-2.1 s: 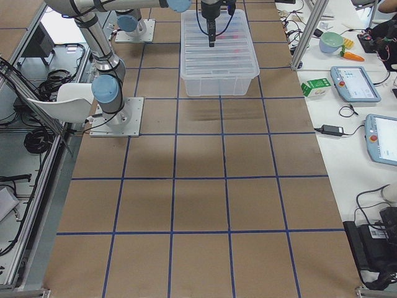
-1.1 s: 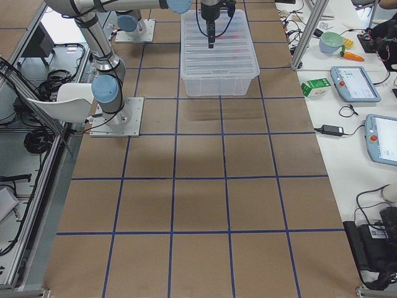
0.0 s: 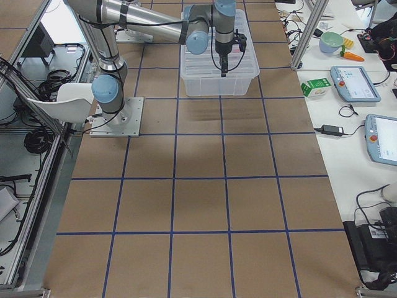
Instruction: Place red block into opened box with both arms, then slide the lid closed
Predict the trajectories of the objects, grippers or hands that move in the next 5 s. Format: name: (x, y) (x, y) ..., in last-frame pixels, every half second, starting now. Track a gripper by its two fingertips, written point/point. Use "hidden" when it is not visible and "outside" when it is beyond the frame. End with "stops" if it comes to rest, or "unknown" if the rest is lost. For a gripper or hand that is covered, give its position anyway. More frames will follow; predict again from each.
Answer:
clear plastic box lid: (218, 43) (218, 43) (218, 43) (219, 45) (219, 50) (220, 56) (219, 60) (219, 63) (219, 66) stops
robot's left gripper: outside outside outside/(202, 1) (207, 3)/(204, 8) (210, 9)/(207, 13) (212, 14)/(210, 20) (214, 19)/(212, 24) (213, 21)/(212, 24) (216, 12)/(215, 15) outside outside
robot's right gripper: (222, 62)/(223, 75) (221, 72)/(223, 85) (222, 74)/(223, 86) (223, 81)/(225, 94) (224, 87)/(225, 101) (225, 94)/(225, 108) (225, 97)/(225, 111) (224, 101)/(225, 116) (223, 106)/(224, 121) (223, 107)/(224, 122) (230, 93)/(231, 109)

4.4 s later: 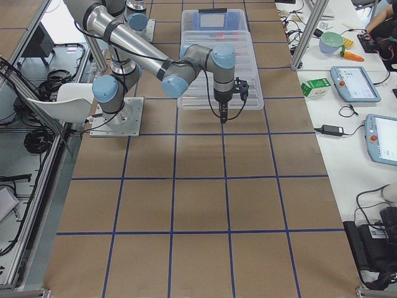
robot's left gripper: outside outside (219, 10)/(219, 13) (216, 21)/(216, 24) (216, 30)/(216, 32) (215, 37)/(215, 39) (214, 40)/(214, 43) (215, 41)/(215, 44) (215, 42)/(215, 45) (215, 40)/(215, 45) (217, 34)/(216, 41)
robot's right gripper: (223, 107)/(223, 122) (229, 97)/(230, 112) (226, 68)/(227, 84) (222, 50)/(223, 64) (222, 36)/(222, 49) stops

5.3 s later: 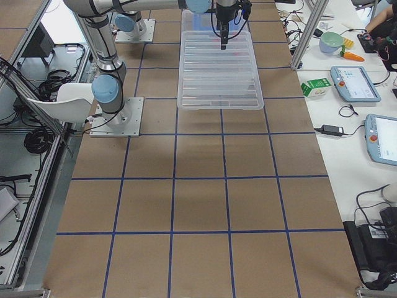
clear plastic box lid: (219, 69) (219, 69) (219, 69) (219, 69) (219, 69) (219, 69) (219, 68) (219, 65) (219, 62) (219, 55) (218, 48)
robot's left gripper: (217, 29)/(217, 36) (216, 10)/(216, 18) outside outside outside stops
robot's right gripper: (223, 36)/(223, 49) (223, 36)/(223, 49) (224, 37)/(224, 50) (229, 54)/(232, 68) (225, 85)/(228, 102) (220, 108)/(222, 124) (218, 114)/(220, 129) (218, 112)/(220, 128) (219, 105)/(221, 120) (221, 94)/(222, 108) (221, 84)/(223, 98)

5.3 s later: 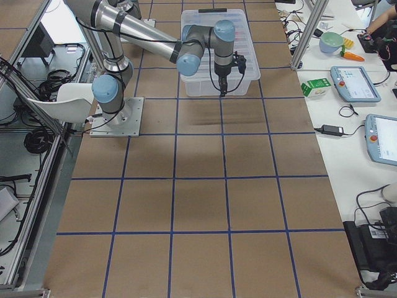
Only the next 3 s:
robot's right gripper: (221, 81)/(223, 95) (220, 79)/(223, 92) (222, 78)/(224, 91) (222, 64)/(225, 78) (211, 45)/(211, 59) (209, 35)/(210, 48) (209, 35)/(210, 47)

